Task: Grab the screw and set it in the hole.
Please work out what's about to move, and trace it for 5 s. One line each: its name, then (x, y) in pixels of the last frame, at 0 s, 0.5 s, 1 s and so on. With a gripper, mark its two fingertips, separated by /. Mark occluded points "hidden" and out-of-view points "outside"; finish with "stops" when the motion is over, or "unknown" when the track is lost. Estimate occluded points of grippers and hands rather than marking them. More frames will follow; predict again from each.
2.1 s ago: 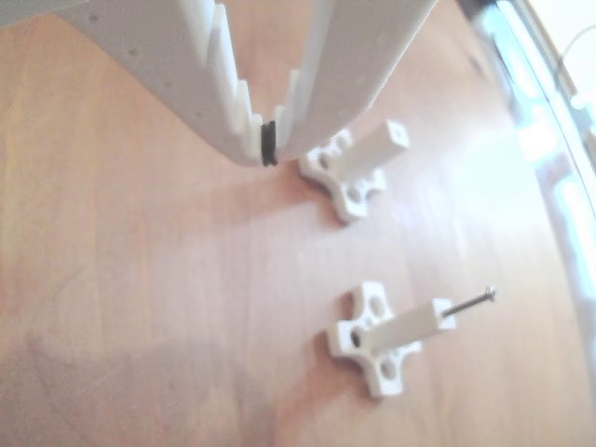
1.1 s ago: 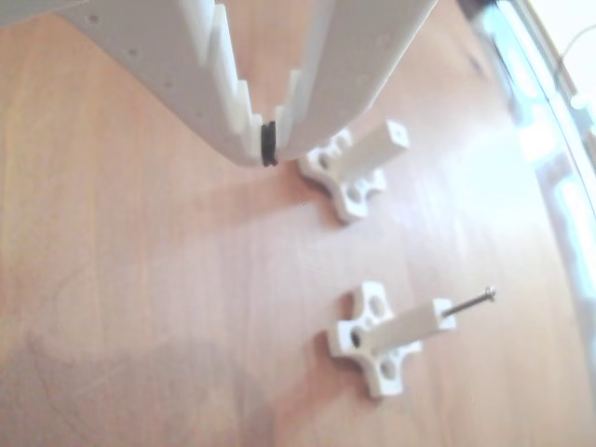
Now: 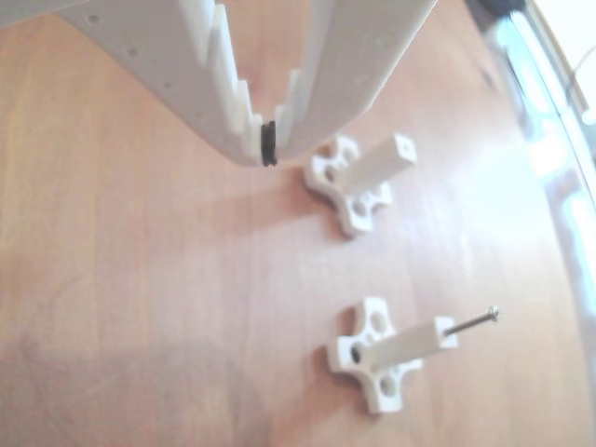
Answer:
silver screw: (473, 322) (503, 290) (485, 265) (403, 258) (334, 241) (328, 221) (321, 211) (313, 209) (295, 209) (290, 195) (288, 184)
white robot gripper: (264, 162)/(274, 162) (264, 163)/(274, 162) (264, 163)/(274, 163) (264, 165)/(274, 164) (265, 167)/(292, 167) (266, 167)/(328, 169) (266, 167)/(346, 169) stops

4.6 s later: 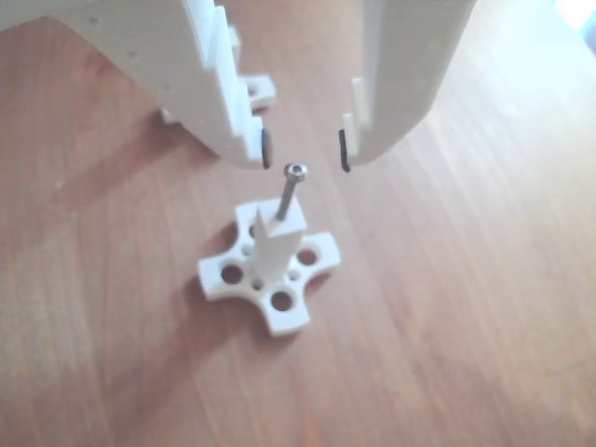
silver screw: (289, 193) (288, 182) (288, 171) (288, 163) (281, 162) (278, 156) (280, 153) (281, 153) (281, 153) (276, 151) (274, 151)
white robot gripper: (266, 165)/(346, 168) (266, 165)/(346, 167) (266, 164)/(346, 167) (266, 164)/(346, 167) (266, 164)/(346, 167) (266, 164)/(346, 167) (266, 164)/(336, 166) (266, 164)/(318, 166) (266, 164)/(300, 166) (266, 165)/(288, 165) (265, 165)/(283, 165)

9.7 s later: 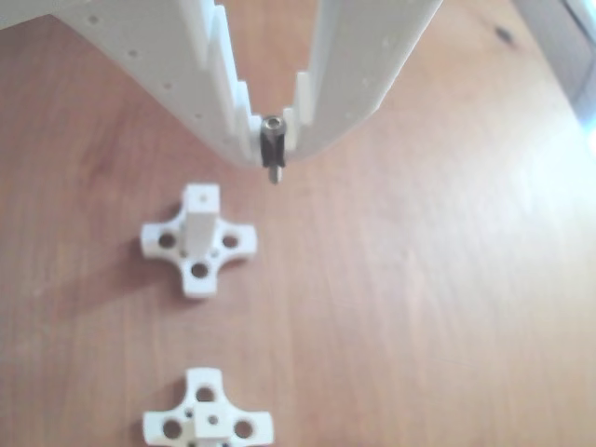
silver screw: (274, 149) (274, 149) (274, 149) (274, 149) (274, 149) (274, 149) (274, 149) (274, 149) (274, 149) (289, 147) (312, 145)
white robot gripper: (265, 164)/(283, 163) (265, 164)/(283, 163) (265, 164)/(283, 163) (265, 164)/(283, 163) (265, 164)/(283, 163) (265, 164)/(283, 163) (265, 164)/(283, 163) (265, 164)/(283, 163) (265, 164)/(284, 164) (266, 164)/(317, 164) (266, 164)/(372, 164)

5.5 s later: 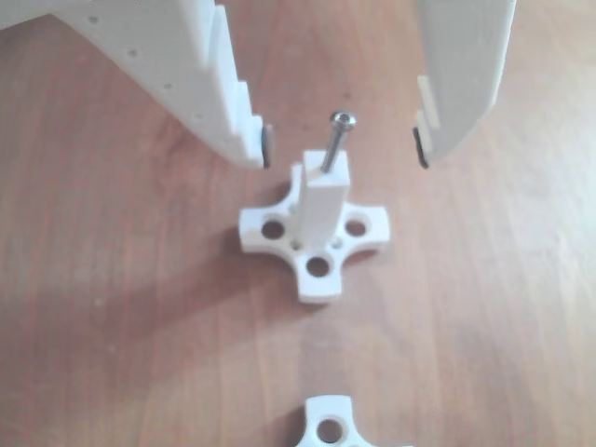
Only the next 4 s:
silver screw: (335, 142) (339, 175) (315, 170) (355, 151) (450, 120) (484, 119) (421, 157) stops
white robot gripper: (266, 165)/(426, 165) (266, 165)/(495, 154) (266, 164)/(446, 159) (265, 162)/(323, 164) (264, 163)/(274, 162) stops

